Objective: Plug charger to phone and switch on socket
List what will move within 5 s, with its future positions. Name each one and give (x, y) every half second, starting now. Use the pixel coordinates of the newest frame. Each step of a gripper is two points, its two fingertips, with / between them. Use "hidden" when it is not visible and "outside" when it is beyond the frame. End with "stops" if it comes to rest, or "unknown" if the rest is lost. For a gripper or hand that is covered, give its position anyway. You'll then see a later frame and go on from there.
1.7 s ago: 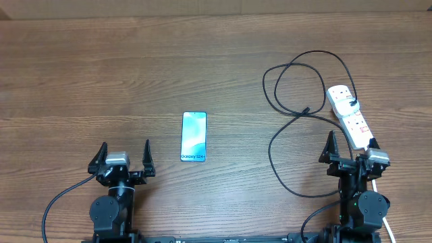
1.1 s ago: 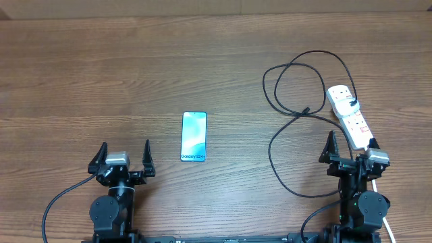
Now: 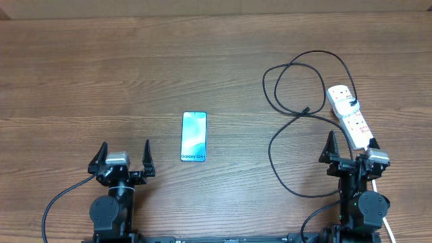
robot's left gripper: (107, 144)/(144, 142) (107, 144)/(144, 142) (107, 144)/(144, 142) (107, 144)/(144, 142) (103, 143)/(142, 141) (118, 143)/(154, 145) (110, 140)/(149, 142) (112, 122)/(150, 119) (151, 116)/(189, 116) (171, 116)/(205, 117) (173, 129)/(205, 129)

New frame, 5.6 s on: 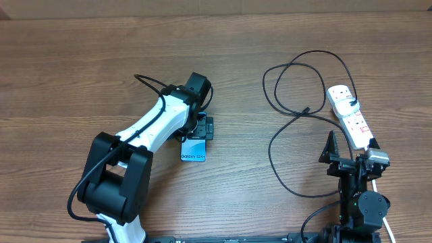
blue-screen smartphone: (194, 136) (194, 136) (194, 136) (194, 136) (194, 136) (194, 137) (194, 139) (196, 140) (194, 136) (210, 131) (227, 125)
robot's left gripper: (174, 135)/(205, 135) (176, 131)/(206, 131) (177, 132)/(207, 131) (177, 134)/(207, 133) (180, 136)/(207, 135) (183, 137)/(204, 136) (184, 139)/(204, 139) (186, 139)/(205, 139) (184, 135)/(203, 134) (201, 131)/(220, 129) (231, 127)/(246, 122)

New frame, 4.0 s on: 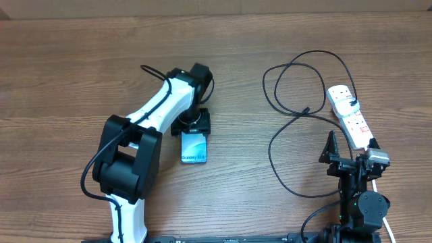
blue-screen smartphone: (194, 136) (210, 131) (227, 125) (244, 119) (247, 116) (249, 113) (251, 111) (251, 111) (250, 110) (245, 109) (240, 108)
robot's left gripper: (184, 135)/(203, 134) (201, 131)/(220, 129) (231, 127)/(246, 122) (238, 122)/(250, 112) (245, 116)/(253, 103) (247, 116)/(254, 100) (247, 116)/(254, 100) (247, 116)/(254, 100) (245, 115)/(254, 100) (237, 110)/(249, 99) (232, 110)/(245, 100)

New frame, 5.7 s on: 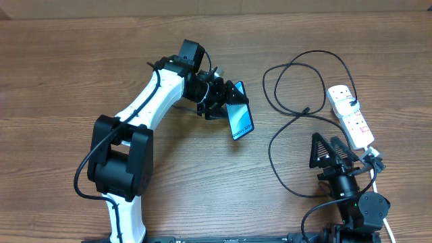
robot's left gripper: (231, 113)/(244, 103) (231, 114)/(244, 104) (231, 114)/(244, 104) (231, 114)/(244, 104) (232, 115)/(245, 104) (232, 115)/(245, 104) (233, 115)/(246, 104) (234, 115)/(247, 103) (236, 115)/(248, 103) (239, 115)/(250, 102) (242, 115)/(252, 101)
robot's right gripper: (315, 134)/(332, 137) (292, 150)/(307, 146) (295, 160)/(317, 162) (303, 159)/(327, 168) (265, 153)/(291, 155) (251, 173)/(283, 176) (245, 170)/(280, 172) (244, 161)/(279, 165) (240, 155)/(276, 161) (243, 142)/(276, 155) (245, 130)/(275, 146)

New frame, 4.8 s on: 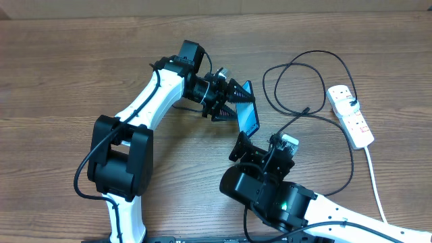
blue-screen smartphone: (247, 111) (247, 111) (248, 111) (248, 111) (248, 111) (248, 111) (247, 112) (246, 113) (256, 114) (256, 119) (257, 123)
robot's left gripper: (241, 115)/(251, 102) (242, 115)/(252, 101) (242, 115)/(252, 101) (242, 115)/(253, 101) (242, 115)/(253, 101) (242, 114)/(252, 101) (241, 115)/(254, 97) (239, 117)/(255, 95) (203, 111)/(217, 89) (158, 105)/(174, 100) (144, 128)/(172, 147)
robot's right gripper: (246, 135)/(276, 150) (230, 124)/(261, 136) (233, 120)/(266, 130) (235, 118)/(259, 123) (240, 119)/(254, 122) (245, 120)/(250, 121) (248, 122)/(248, 122) (248, 124)/(248, 124) (258, 128)/(258, 128) (257, 130)/(257, 130) (255, 131)/(255, 131)

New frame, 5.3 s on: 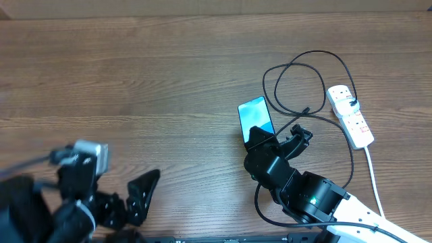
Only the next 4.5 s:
blue-screen smartphone: (257, 124) (260, 133) (256, 138) (240, 145) (236, 144) (228, 133) (232, 125) (233, 120) (225, 118) (206, 120)
robot's left gripper: (111, 158)/(155, 169) (108, 166)/(141, 152) (158, 154)/(170, 140) (165, 159)/(173, 142) (168, 160)/(174, 143) (157, 157)/(163, 135) (166, 129)/(169, 109) (188, 128)/(187, 109) (200, 127)/(199, 105) (203, 114)/(202, 101)
robot's right gripper: (256, 132)/(256, 132) (259, 141)/(259, 141) (255, 147)/(255, 147) (239, 151)/(239, 151) (239, 152)/(239, 152) (229, 140)/(229, 140) (232, 132)/(232, 132) (235, 129)/(235, 129) (227, 122)/(227, 122) (204, 126)/(204, 126)

